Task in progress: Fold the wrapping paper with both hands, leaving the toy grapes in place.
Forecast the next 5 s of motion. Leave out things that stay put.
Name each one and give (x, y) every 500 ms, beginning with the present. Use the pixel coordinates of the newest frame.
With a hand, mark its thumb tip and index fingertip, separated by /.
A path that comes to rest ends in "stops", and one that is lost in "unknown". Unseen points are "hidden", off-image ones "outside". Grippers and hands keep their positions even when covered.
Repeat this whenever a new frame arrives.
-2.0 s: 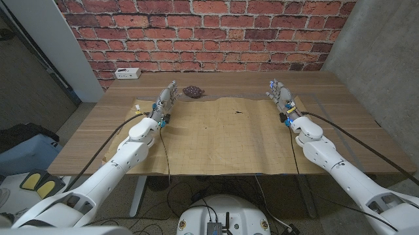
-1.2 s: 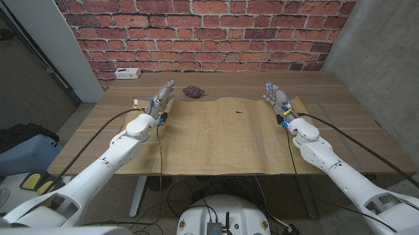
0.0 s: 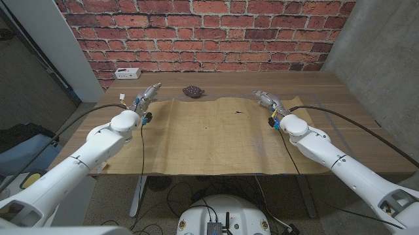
left hand: (160, 84)/(158, 89) (155, 85)/(154, 90) (149, 86)/(145, 92) (142, 88)/(138, 94) (138, 90)/(135, 96) (137, 92)/(135, 98) (136, 94)/(135, 100) (138, 95)/(139, 101) (142, 95)/(144, 102) (147, 96)/(149, 101) (153, 97)/(153, 100)
right hand: (253, 91)/(257, 93) (253, 96)/(253, 99) (251, 100)/(249, 103) (250, 105)/(248, 108) (250, 107)/(248, 111) stops

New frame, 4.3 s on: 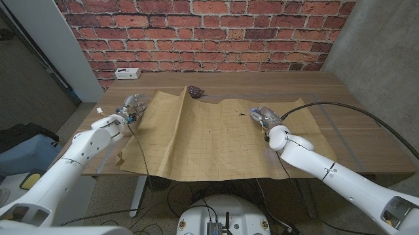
floral wrapping paper: (223, 137) (223, 137) (224, 137) (224, 136) (224, 133) (226, 130) (230, 127) (233, 123) (240, 121) (246, 122) (252, 124)
left hand: (144, 95)/(147, 102) (150, 96)/(151, 100) (157, 98)/(155, 99) (162, 97)/(158, 97) (161, 90)/(157, 90) (164, 82)/(160, 84) (173, 76)/(168, 78) (182, 70)/(177, 72) (193, 67)/(189, 70) (204, 70)/(200, 73) (214, 73)/(210, 76)

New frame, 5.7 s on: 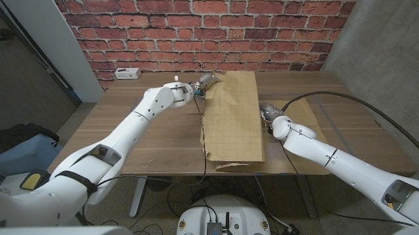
floral wrapping paper: (257, 128) (256, 128) (255, 128) (258, 127) (264, 126) (271, 127) (275, 127) (278, 126) (281, 125) (287, 128) (290, 132)
left hand: (221, 80)/(218, 82) (218, 74)/(223, 81) (222, 64)/(231, 78) (228, 61)/(243, 79) (232, 60)/(249, 77) (232, 59)/(250, 76) (232, 60)/(251, 76) (236, 57)/(255, 73) (242, 51)/(261, 66) (251, 49)/(271, 62) (261, 53)/(278, 66)
right hand: (254, 107)/(251, 112) (254, 107)/(251, 112) (255, 107)/(252, 111) (257, 103)/(255, 107) (261, 95)/(260, 94) (267, 89)/(267, 84) (276, 92)/(282, 82) (292, 87)/(304, 76) (312, 77)/(329, 66) (340, 65)/(364, 53) (356, 58)/(385, 45)

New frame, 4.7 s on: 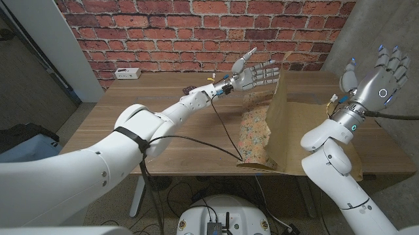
floral wrapping paper: (289, 131) (291, 132) (292, 133) (293, 134) (294, 134) (294, 134) (294, 135) (293, 136) (287, 134) (270, 125) (270, 125)
left hand: (256, 48)/(275, 61) (264, 56)/(280, 70) (272, 64)/(285, 78) (280, 72)/(291, 86) (284, 82)/(296, 94) (285, 90)/(297, 100) (282, 96)/(292, 104) (278, 103)/(286, 108) (272, 103)/(278, 106) (264, 95)/(268, 93) (267, 84)/(271, 77)
right hand: (353, 59)/(381, 47) (358, 57)/(388, 44) (363, 55)/(395, 40) (367, 52)/(400, 37) (366, 49)/(399, 33) (360, 51)/(390, 35) (347, 58)/(369, 44) (333, 66)/(347, 54) (319, 76)/(327, 66) (302, 89)/(308, 80) (289, 95)/(293, 88)

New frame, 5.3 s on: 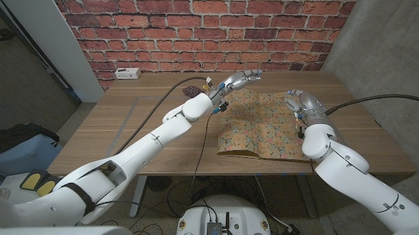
left hand: (260, 78)/(262, 71) (245, 77)/(244, 69) (232, 80)/(228, 74) (227, 84)/(222, 81) (222, 88)/(217, 87) (219, 90)/(214, 91) (218, 93)/(215, 95) (217, 97)/(217, 99) (221, 99)/(221, 104) (226, 98)/(226, 104) (229, 98)/(232, 106)
right hand: (285, 99)/(289, 92) (274, 102)/(280, 93) (265, 106)/(272, 97) (265, 110)/(270, 101) (264, 113)/(268, 106) (265, 117)/(268, 112) (269, 123)/(270, 120) (272, 126)/(273, 123) stops

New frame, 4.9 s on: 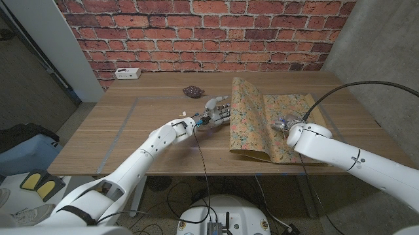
floral wrapping paper: (277, 125) (276, 126) (272, 127) (264, 129) (256, 131) (247, 129) (240, 125) (237, 122) (236, 120) (237, 121) (241, 122)
left hand: (228, 97)/(231, 105) (236, 99)/(235, 108) (234, 104)/(233, 108) (229, 101)/(228, 105) (224, 98)/(223, 101) (219, 92)/(219, 95) (216, 87)/(216, 89) (217, 82)/(217, 82) (222, 79)/(221, 77) (231, 78)/(229, 74) (241, 80)/(239, 76)
right hand: (272, 126)/(274, 123) (272, 125)/(274, 122) (271, 124)/(273, 121) (272, 122)/(273, 119) (272, 119)/(274, 116) (270, 121)/(272, 118) (266, 122)/(268, 119) stops

